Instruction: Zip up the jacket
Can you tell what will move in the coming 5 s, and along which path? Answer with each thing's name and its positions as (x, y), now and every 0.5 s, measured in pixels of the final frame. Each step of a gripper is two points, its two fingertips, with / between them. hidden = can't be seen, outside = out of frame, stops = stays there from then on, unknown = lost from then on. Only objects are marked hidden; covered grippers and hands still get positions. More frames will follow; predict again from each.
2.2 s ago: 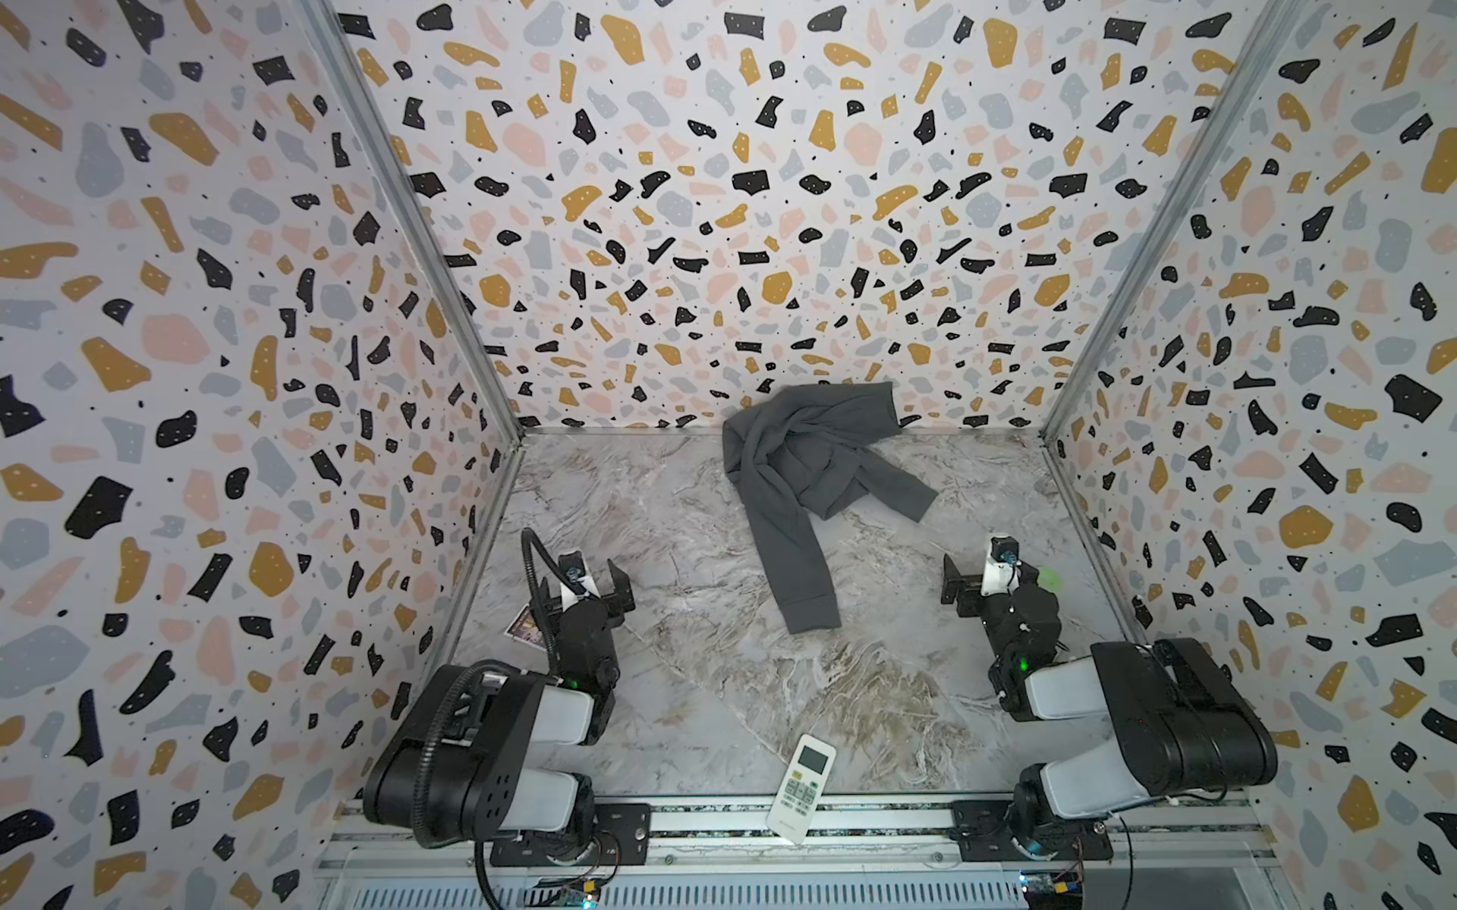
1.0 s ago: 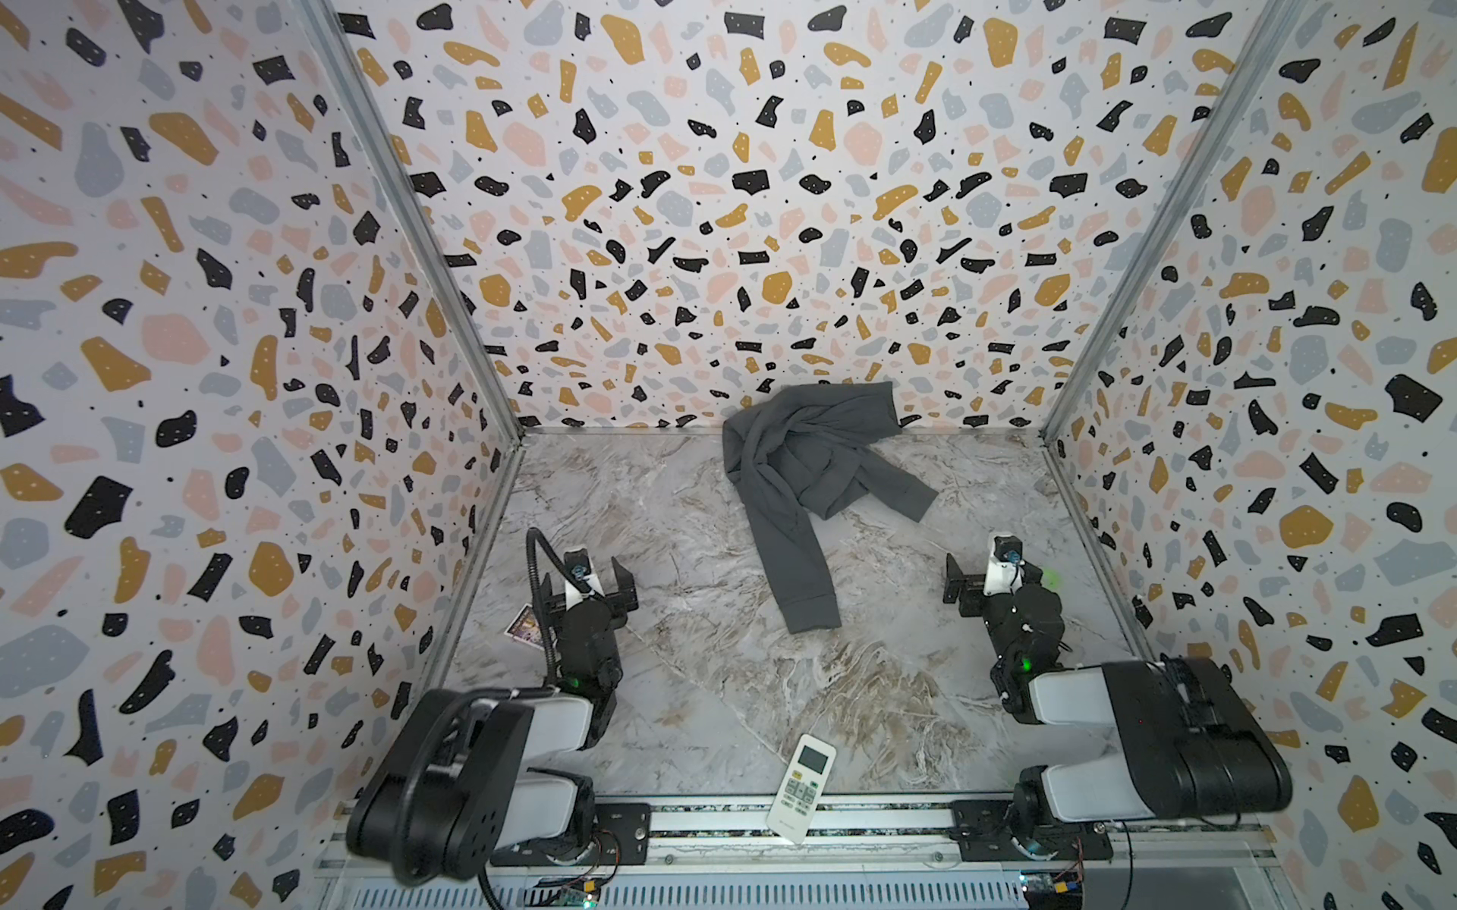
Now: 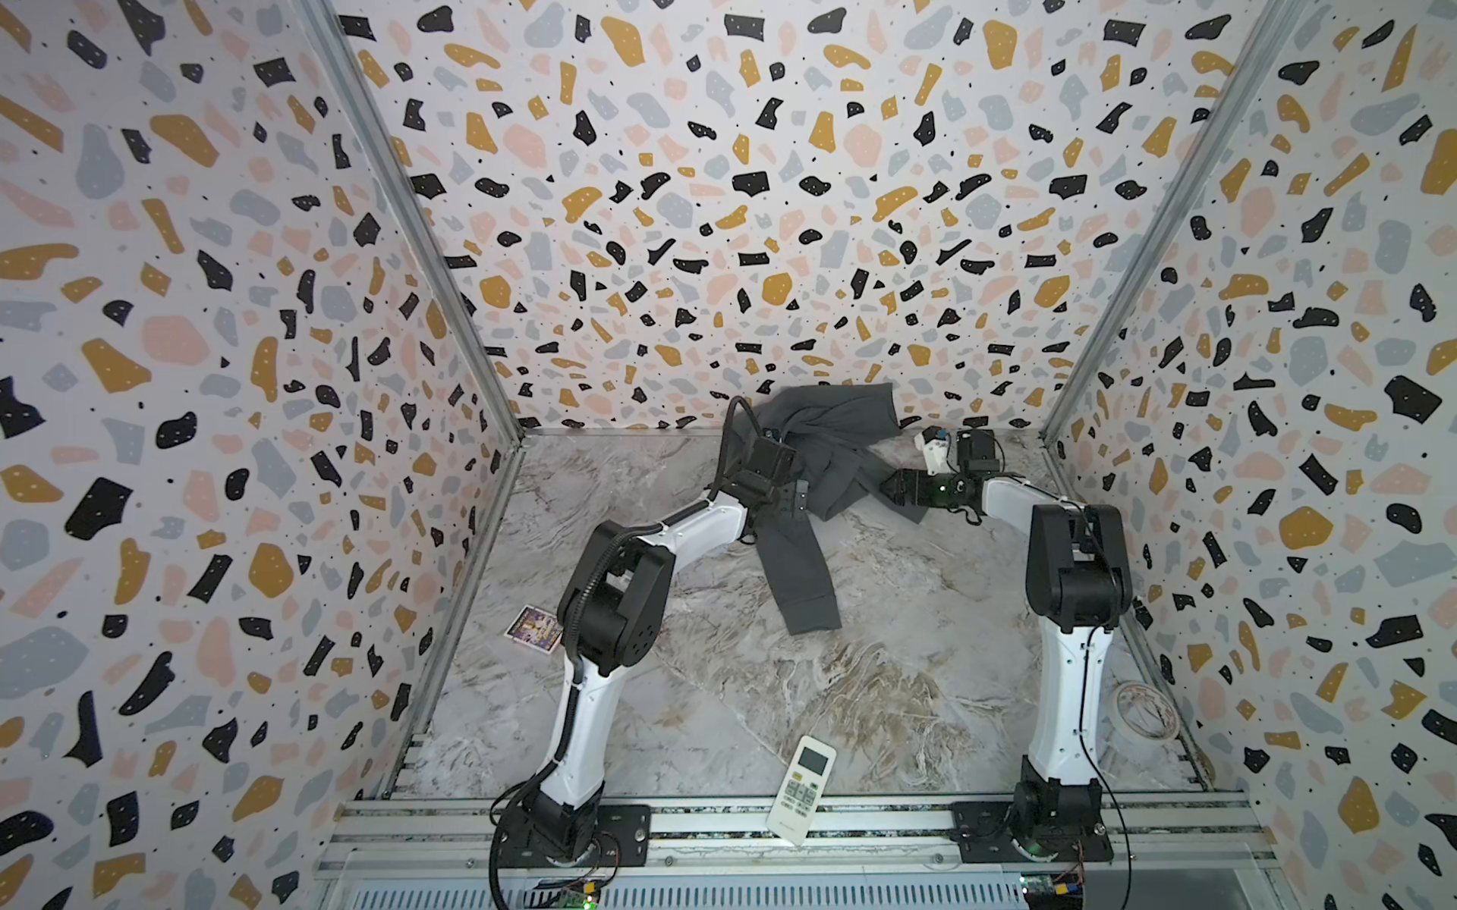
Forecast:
dark grey jacket: (808, 471) (807, 471) (817, 473) (812, 499) (802, 519) (791, 540) (775, 547) (760, 546) (758, 548) (758, 548) (769, 518)
robot's left gripper: (747, 486)/(797, 493) (712, 506)/(761, 510) (771, 511)/(776, 511) (668, 487)/(670, 486) (635, 561)/(637, 561) (633, 549)/(635, 549) (623, 550)/(625, 549) (582, 528)/(585, 527) (588, 538)/(591, 538) (589, 539)/(592, 538) (581, 504)/(584, 504)
robot's right gripper: (878, 485)/(911, 488) (856, 497)/(872, 491) (873, 516)/(874, 516) (917, 535)/(920, 535) (903, 556)/(939, 559) (856, 486)/(882, 495) (850, 457)/(852, 458) (872, 425)/(894, 416) (819, 483)/(841, 490) (779, 479)/(792, 487) (804, 423)/(805, 423)

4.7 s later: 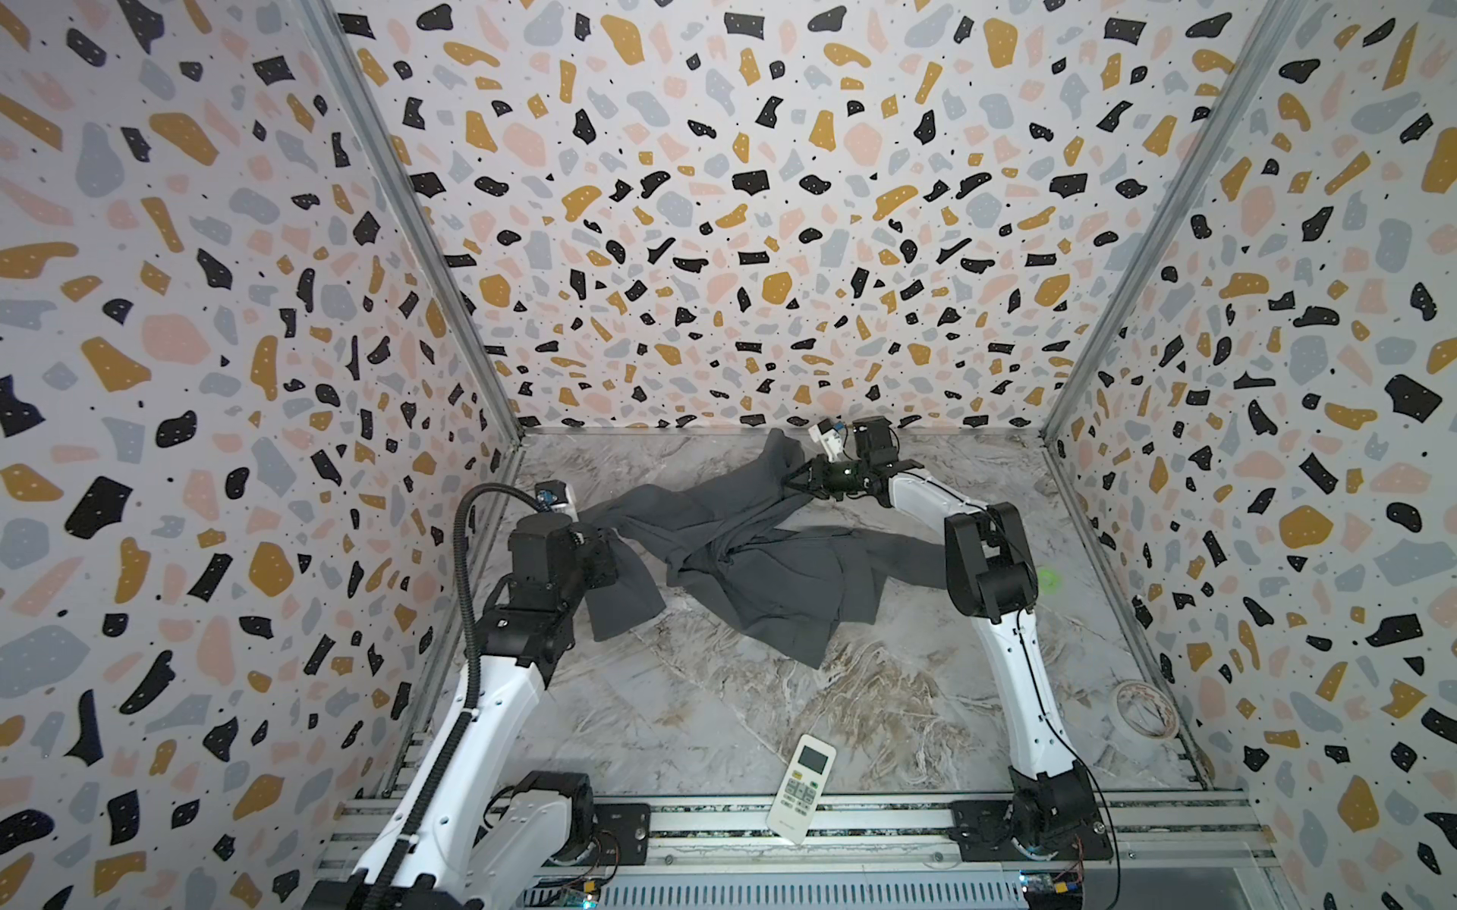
dark grey jacket: (758, 548) (774, 503) (823, 459) (831, 525) (831, 560) stops
robot's left gripper: (589, 539)/(592, 538) (573, 482)/(575, 481) (544, 418)/(548, 417) (602, 416)/(604, 415) (596, 489)/(651, 481) (622, 546)/(677, 538) (643, 585)/(694, 576) (655, 591)/(703, 583) stops
robot's right gripper: (782, 480)/(785, 481) (837, 372)/(838, 372) (975, 281)/(976, 281) (952, 292)/(953, 292) (880, 474)/(913, 475) (971, 582)/(1001, 599) (977, 579)/(1000, 597) (976, 593)/(1004, 612) (974, 602)/(991, 615) (942, 601)/(942, 601) (865, 560)/(874, 562)

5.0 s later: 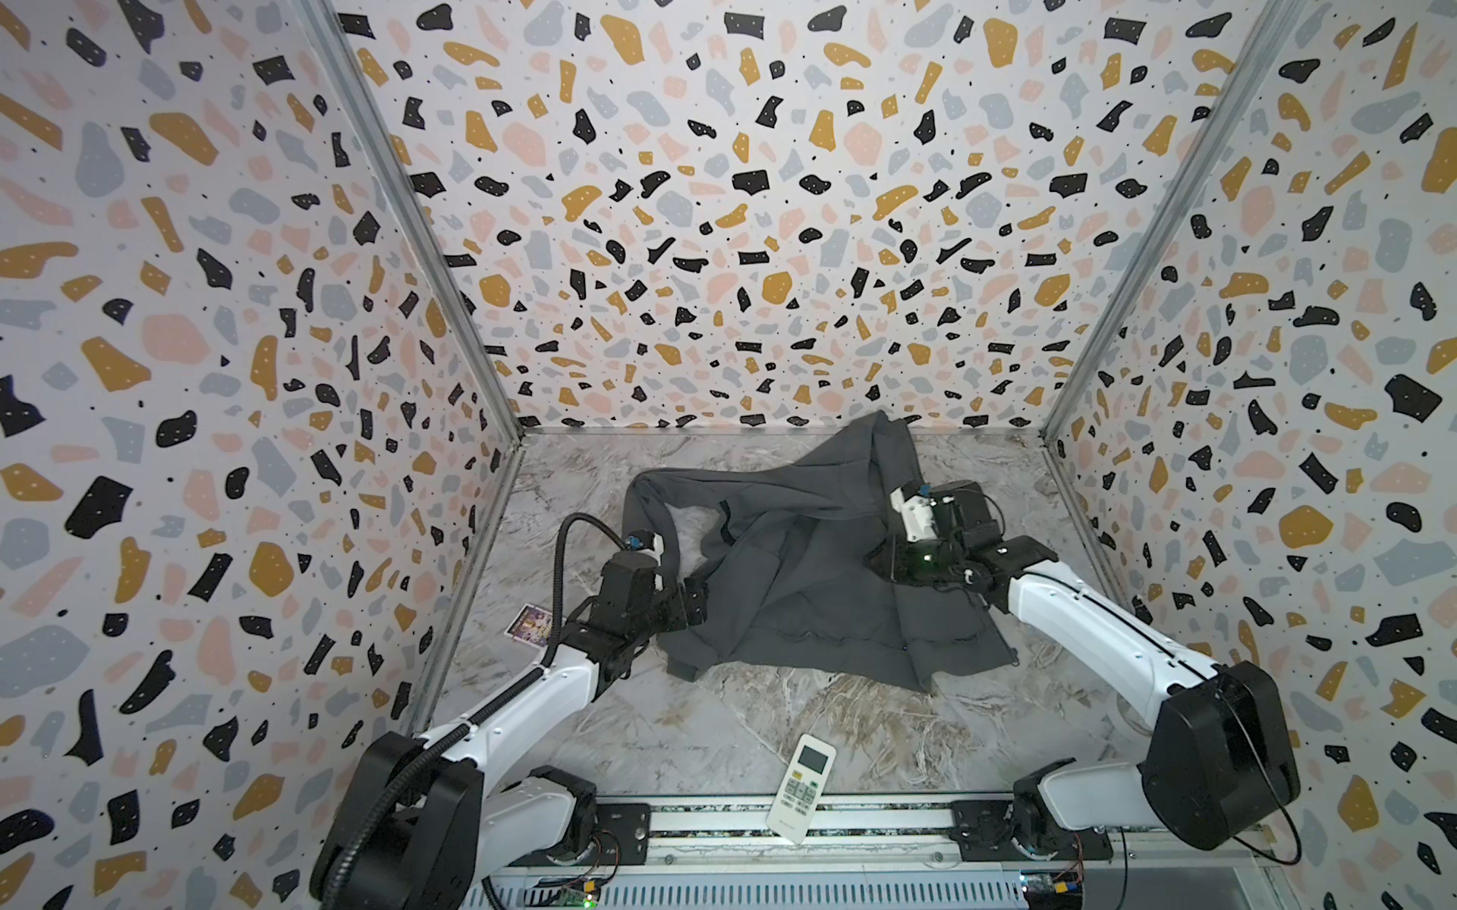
dark grey jacket: (831, 564) (831, 564) (831, 564) (831, 564) (820, 567) (810, 570) (801, 571) (798, 571) (798, 567) (801, 559) (804, 551)
robot's left gripper: (658, 596)/(705, 589) (660, 591)/(708, 584) (662, 594)/(710, 587) (663, 594)/(710, 588) (661, 592)/(708, 586) (660, 596)/(707, 591) (655, 597)/(703, 591) (656, 602)/(703, 596) (655, 601)/(708, 594) (645, 577)/(699, 567) (626, 605)/(671, 586)
robot's right gripper: (865, 560)/(874, 562) (972, 585)/(997, 601) (954, 571)/(973, 583) (940, 574)/(957, 583) (947, 596)/(947, 596) (907, 563)/(908, 563) (791, 591)/(814, 598) (826, 586)/(850, 592) (880, 623)/(886, 626) (852, 551)/(877, 551) (718, 593)/(758, 593)

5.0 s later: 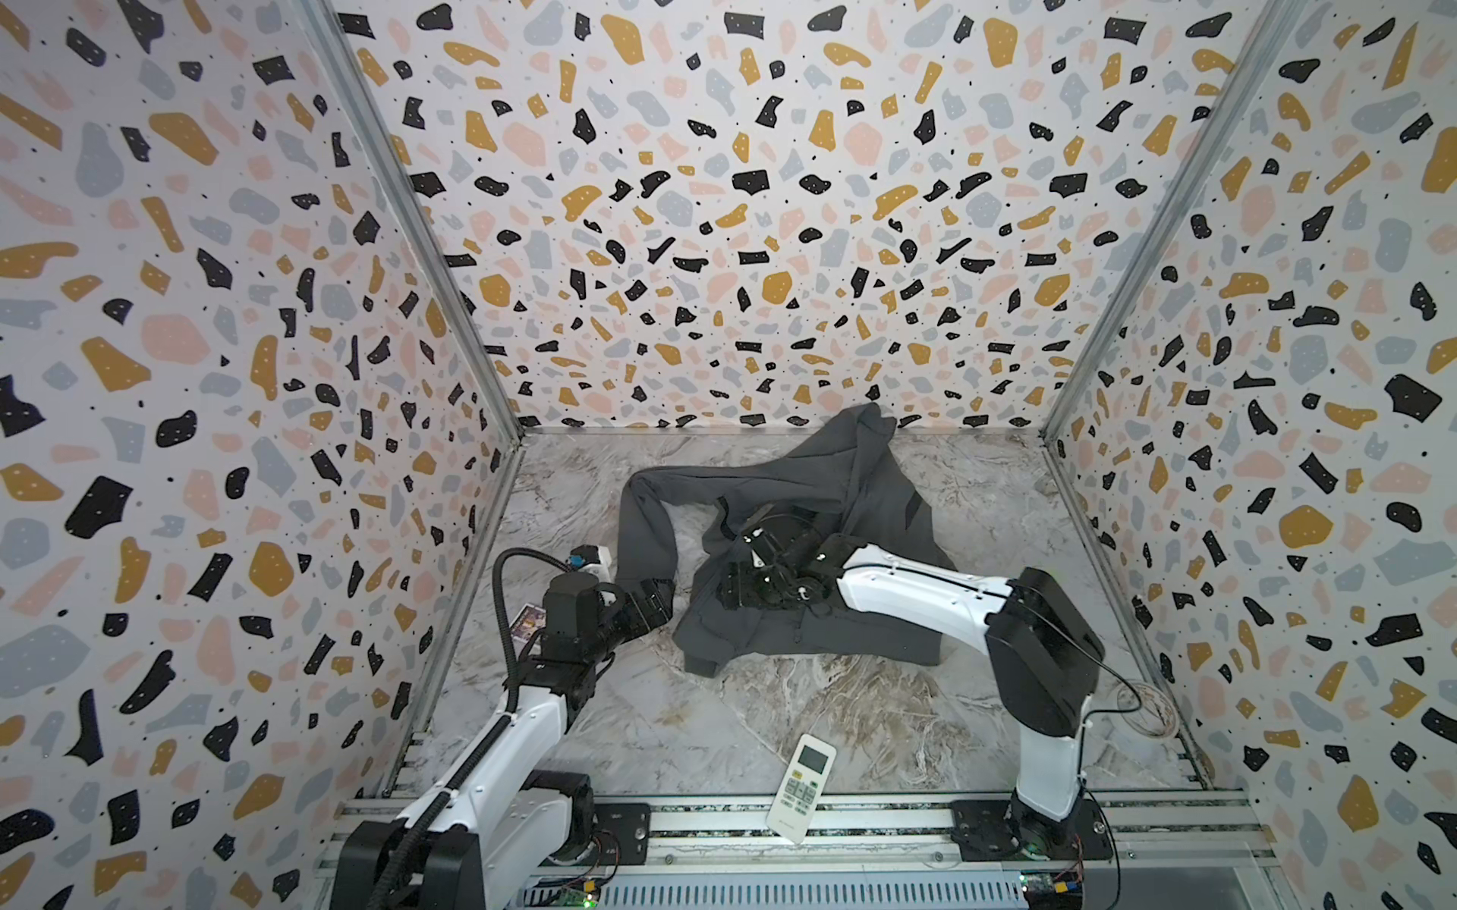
robot's left gripper: (626, 605)/(671, 586) (627, 617)/(670, 599) (632, 619)/(674, 601) (646, 614)/(681, 600) (741, 620)/(758, 617) (764, 621)/(768, 619) (742, 633)/(749, 631) (726, 651)/(751, 644) (737, 657)/(762, 652) (755, 652)/(775, 648) (761, 651)/(775, 647)
robot's right gripper: (718, 593)/(758, 593) (686, 592)/(726, 594) (719, 600)/(720, 600) (756, 603)/(757, 603) (781, 593)/(813, 596) (788, 588)/(814, 589) (744, 604)/(772, 602) (768, 640)/(768, 640) (780, 628)/(781, 628) (768, 608)/(769, 608) (760, 612)/(760, 612)

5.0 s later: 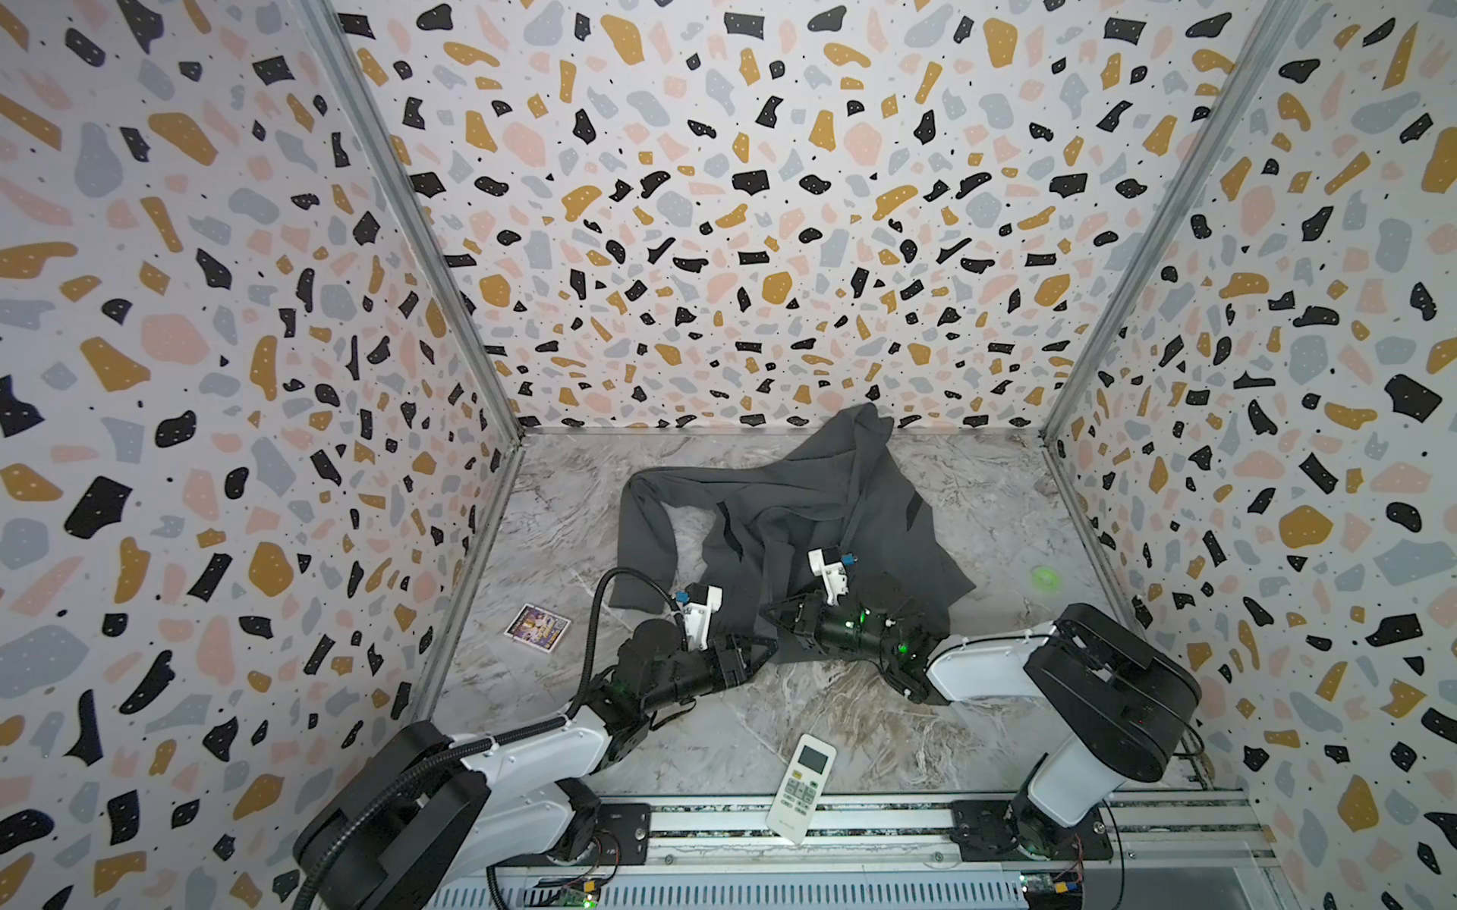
robot's right gripper: (760, 612)/(760, 612) (758, 618)/(758, 619) (759, 620)/(759, 620) (760, 623)/(761, 623) (757, 621)/(758, 622) (752, 622)/(752, 622) (753, 618)/(772, 625) (803, 624)/(838, 631) (805, 629)/(837, 634) (811, 625)/(827, 626) (826, 626)/(839, 626)

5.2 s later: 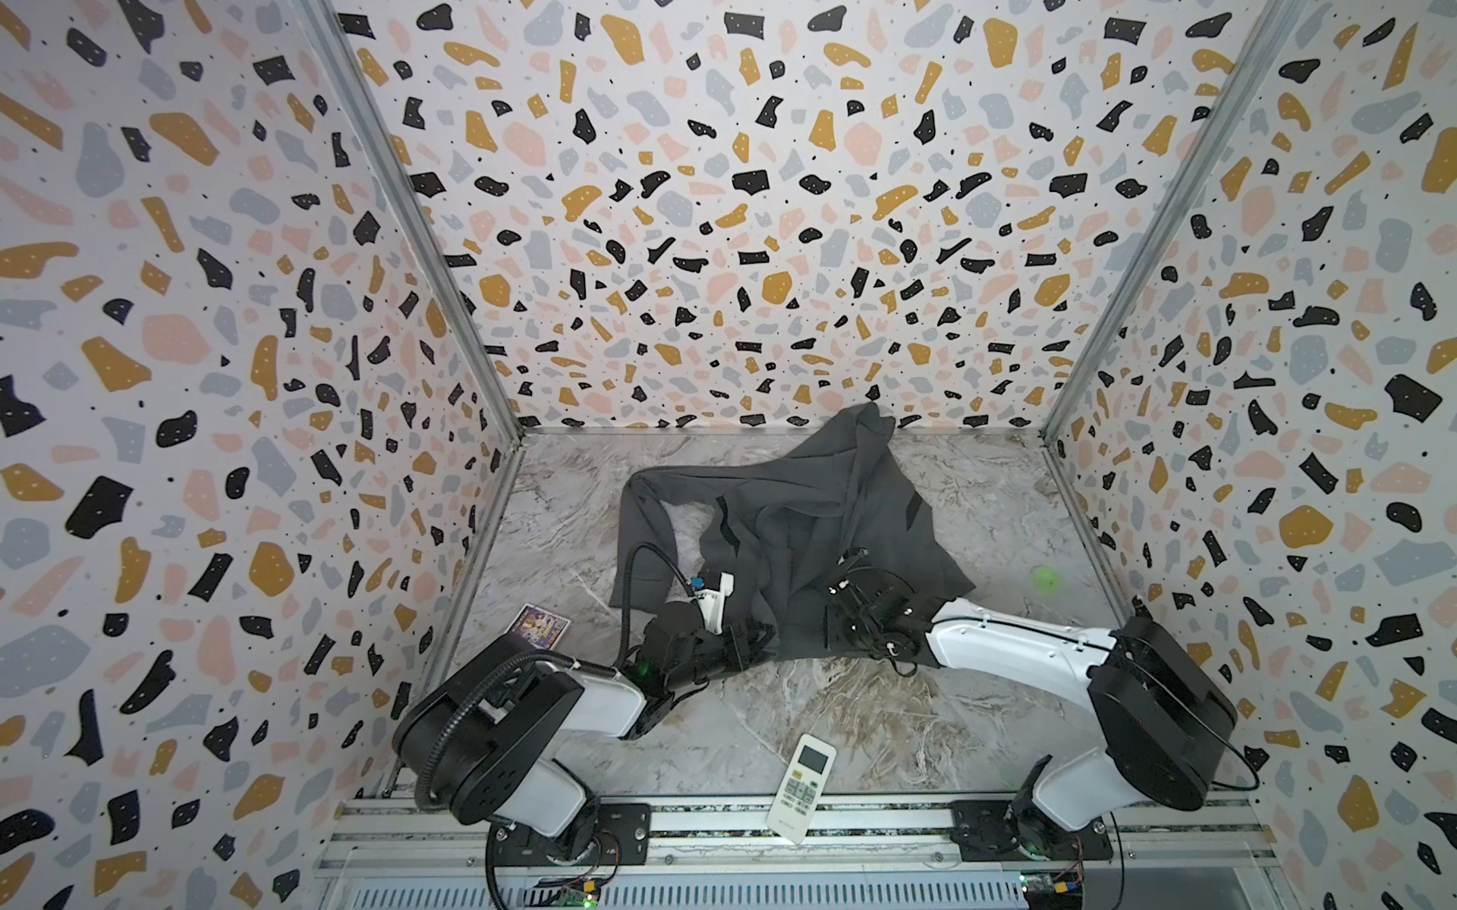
robot's left gripper: (770, 632)/(772, 632) (793, 633)/(794, 633) (804, 616)/(805, 616) stops

